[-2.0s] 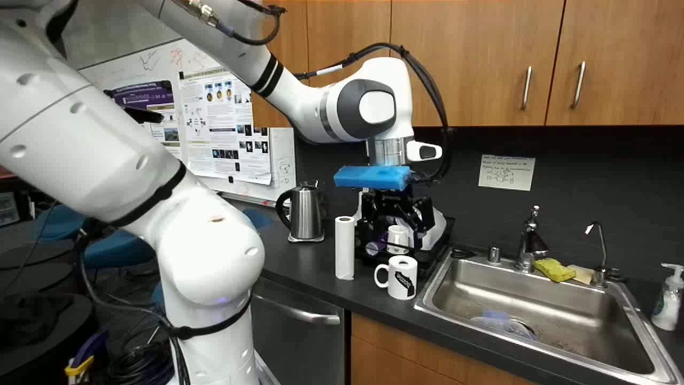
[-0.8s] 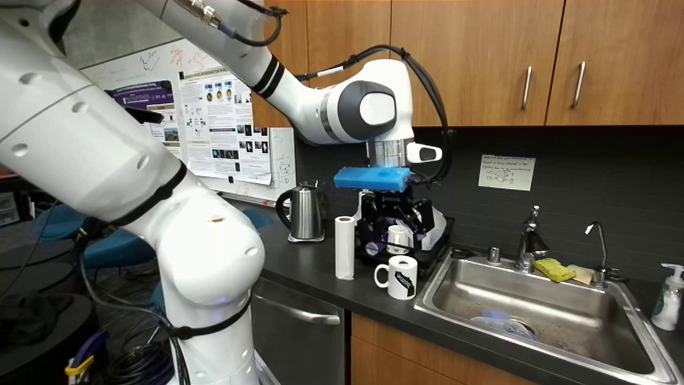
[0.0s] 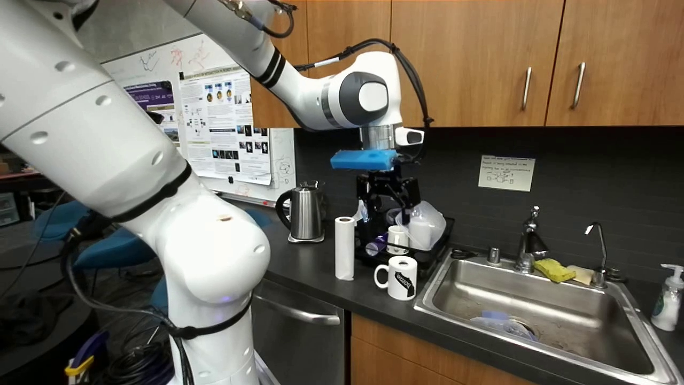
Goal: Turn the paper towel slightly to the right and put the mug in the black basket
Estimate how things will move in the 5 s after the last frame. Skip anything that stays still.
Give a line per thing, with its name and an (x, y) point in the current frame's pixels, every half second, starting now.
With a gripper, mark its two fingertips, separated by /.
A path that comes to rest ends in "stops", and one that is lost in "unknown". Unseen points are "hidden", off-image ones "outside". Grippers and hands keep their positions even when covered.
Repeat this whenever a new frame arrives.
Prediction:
gripper: (406, 225)/(374, 219) (378, 197)/(351, 195) (370, 205)/(347, 201) (362, 212)/(347, 203) (356, 210)/(348, 202) (355, 226)/(351, 218) (359, 229)/(357, 222) (355, 231)/(356, 225) (351, 224)/(353, 218) (353, 218)/(355, 212) (367, 237)/(366, 231)

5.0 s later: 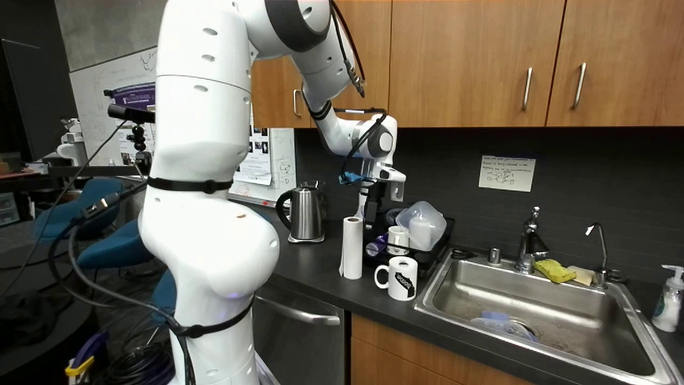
white mug with black print: (400, 278) (400, 278) (400, 278) (400, 278) (400, 278) (400, 278) (401, 278) (403, 276) (402, 270) (400, 247) (408, 217)
gripper: (367, 237)/(366, 231) (381, 254)/(377, 248) (382, 260)/(379, 253) (378, 266)/(375, 260) (378, 271)/(375, 265) (387, 273)/(383, 265) (387, 274)/(385, 270) (389, 273)/(388, 272) (390, 270)/(388, 268) (385, 241)/(383, 240) (394, 215)/(392, 215)

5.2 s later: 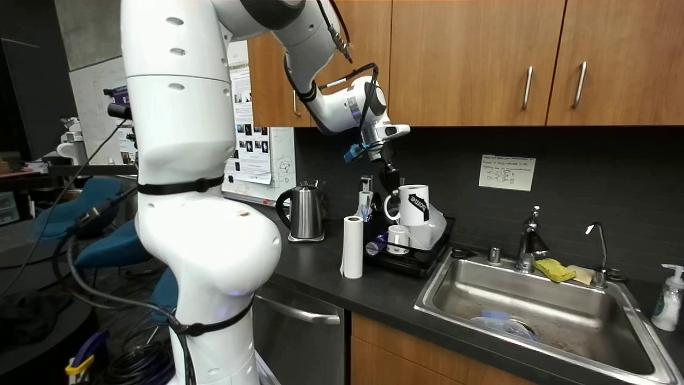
white mug with black print: (411, 205) (400, 189) (398, 203) (407, 208) (408, 198) (405, 209) (409, 222) (414, 235) (417, 243) stops
gripper: (397, 204)/(395, 204) (389, 187)/(387, 187) (388, 202)/(385, 202) (398, 204)/(395, 204) (399, 191)/(396, 191) (395, 205)/(392, 206) (403, 215)/(400, 215) (409, 229)/(405, 229) (408, 239)/(405, 239) (410, 235)/(400, 235) (415, 220)/(400, 220)

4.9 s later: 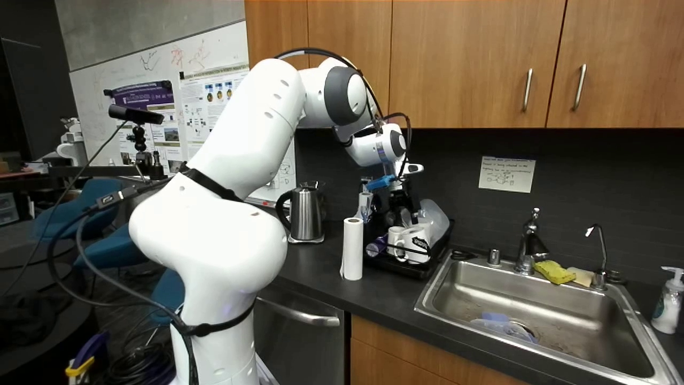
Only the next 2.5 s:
gripper: (415, 223)/(401, 224) (410, 207)/(396, 208) (397, 204)/(383, 204) (367, 216)/(354, 214) (355, 249)/(340, 243) (351, 274)/(336, 265)

